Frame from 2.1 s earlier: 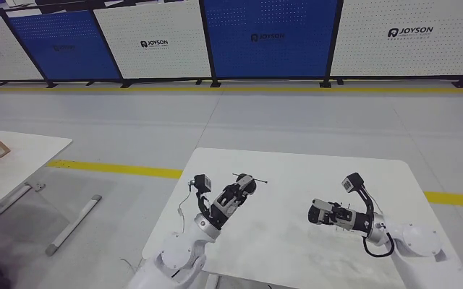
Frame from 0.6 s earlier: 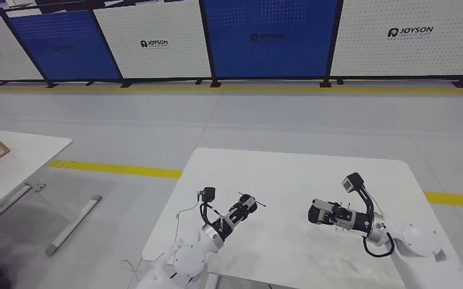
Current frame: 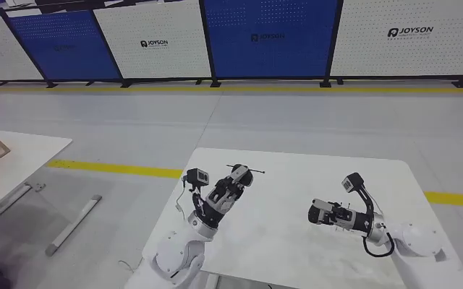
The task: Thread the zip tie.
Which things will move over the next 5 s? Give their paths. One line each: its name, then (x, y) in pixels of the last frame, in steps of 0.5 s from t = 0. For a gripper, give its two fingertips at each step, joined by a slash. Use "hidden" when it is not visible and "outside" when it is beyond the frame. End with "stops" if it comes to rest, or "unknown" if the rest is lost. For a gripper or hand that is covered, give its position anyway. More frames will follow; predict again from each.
black zip tie: (245, 168) (252, 178) (256, 182) (259, 185) (262, 189) stops
robot's left gripper: (246, 165)/(246, 165) (253, 174)/(253, 174) (259, 191)/(260, 191) (261, 179)/(261, 179) (264, 186)/(264, 186) stops
robot's right gripper: (315, 201)/(308, 212) (315, 201)/(308, 212) (315, 201)/(308, 212) (315, 201)/(308, 212) (314, 201)/(309, 211) (333, 201)/(351, 206) (332, 204)/(354, 209) (332, 202)/(358, 209) (330, 200)/(358, 209) (331, 198)/(362, 208) (334, 201)/(361, 211)

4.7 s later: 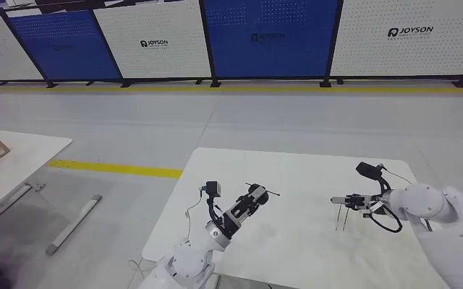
robot's right gripper: (331, 200)/(364, 210) (339, 205)/(353, 210) (339, 210)/(354, 215) (341, 213)/(353, 217) (341, 213)/(351, 217) (341, 214)/(349, 217) (344, 214)/(346, 215) (344, 214)/(345, 214) (347, 215)/(348, 215) (342, 214)/(351, 217) (342, 212)/(351, 216)

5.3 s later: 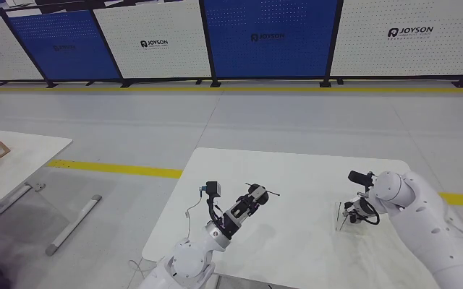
black zip tie: (347, 217) (348, 216) (349, 216) (350, 216) (348, 216) (347, 216) (349, 214) (355, 209) (360, 207) (362, 199) (363, 198)
robot's left gripper: (264, 186)/(264, 186) (264, 186)/(264, 186) (264, 186)/(264, 186) (264, 186)/(264, 186) (264, 186)/(264, 186) (264, 186)/(264, 186) (264, 186)/(264, 186) (264, 186)/(264, 186) (264, 186)/(264, 186) (266, 187)/(266, 187) (270, 195)/(270, 195)
robot's right gripper: (342, 214)/(351, 217) (346, 214)/(346, 214) (350, 212)/(350, 212) (348, 213)/(349, 213) (342, 209)/(351, 212) (342, 212)/(350, 214) (346, 212)/(346, 212) (348, 208)/(348, 208) (360, 204)/(360, 204) (361, 198)/(361, 198) (361, 199)/(361, 199)

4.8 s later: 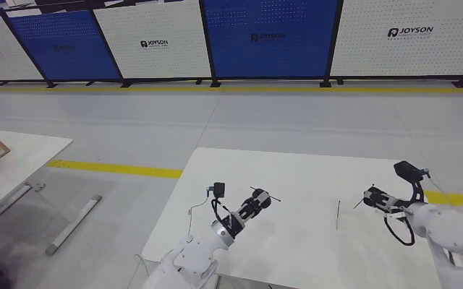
black zip tie: (265, 194) (267, 197) (267, 193) (265, 183) (269, 191) (269, 191) (269, 191) (275, 199) (281, 208) (281, 206) (280, 204)
black zip tie: (364, 197) (362, 201) (361, 202) (361, 202) (357, 199) (354, 206) (347, 203) (339, 203) (331, 204) (322, 210) (324, 210)
robot's left gripper: (268, 191)/(268, 191) (270, 196)/(270, 195) (267, 181)/(267, 181) (267, 179)/(267, 179) (272, 189)/(272, 189) (272, 189)/(272, 189) (272, 189)/(272, 189) (276, 198)/(276, 198) (284, 206)/(284, 206) (284, 206)/(284, 206) (283, 201)/(283, 200)
robot's right gripper: (364, 193)/(364, 193) (361, 199)/(361, 199) (361, 199)/(361, 199) (361, 199)/(361, 199) (357, 195)/(357, 195) (353, 203)/(353, 203) (349, 200)/(349, 200) (332, 199)/(333, 199) (332, 200)/(332, 200) (322, 206)/(322, 206) (322, 206)/(322, 206)

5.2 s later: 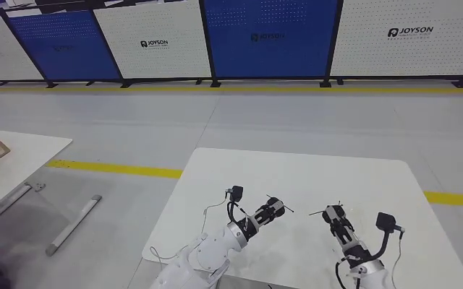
black zip tie: (326, 210) (320, 210) (315, 209) (315, 209) (315, 208) stops
robot's right gripper: (327, 206)/(327, 206) (322, 208)/(323, 209) (316, 206)/(316, 206) (316, 206)/(316, 206) (316, 205)/(316, 205) (313, 203)/(314, 203) stops

